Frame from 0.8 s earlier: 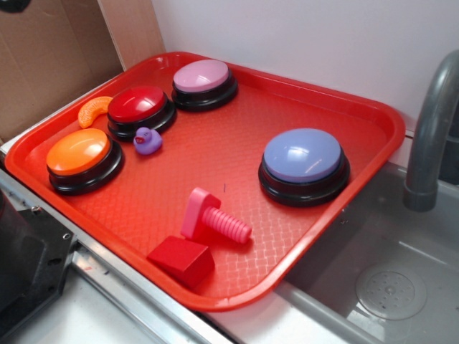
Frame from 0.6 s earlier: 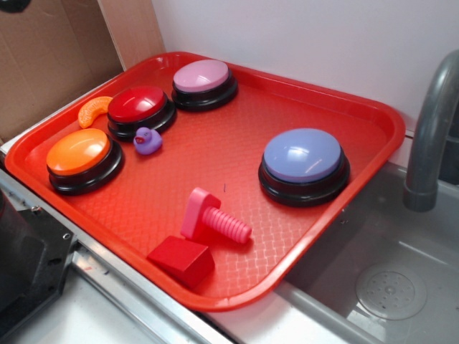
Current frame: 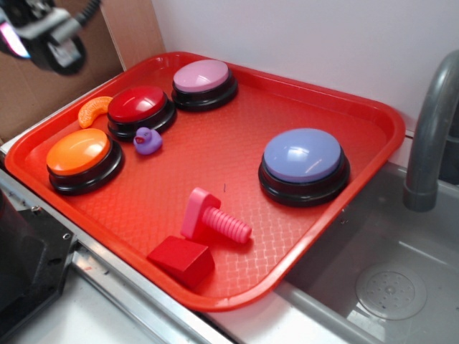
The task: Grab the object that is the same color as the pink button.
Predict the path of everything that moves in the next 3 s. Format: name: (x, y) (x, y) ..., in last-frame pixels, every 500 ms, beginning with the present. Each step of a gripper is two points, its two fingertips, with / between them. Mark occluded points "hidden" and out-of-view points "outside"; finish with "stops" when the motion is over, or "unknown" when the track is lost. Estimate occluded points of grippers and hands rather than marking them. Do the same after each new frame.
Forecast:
pink toy bolt: (213, 217) (213, 217) (213, 217) (214, 217) (214, 212) (184, 144) (166, 102)
robot's right gripper: (43, 57)/(79, 66) (132, 143)/(172, 155) (190, 194)/(233, 214) (195, 220)/(231, 240) (201, 220)/(222, 231) (196, 176)/(215, 184) (121, 79)/(138, 82)

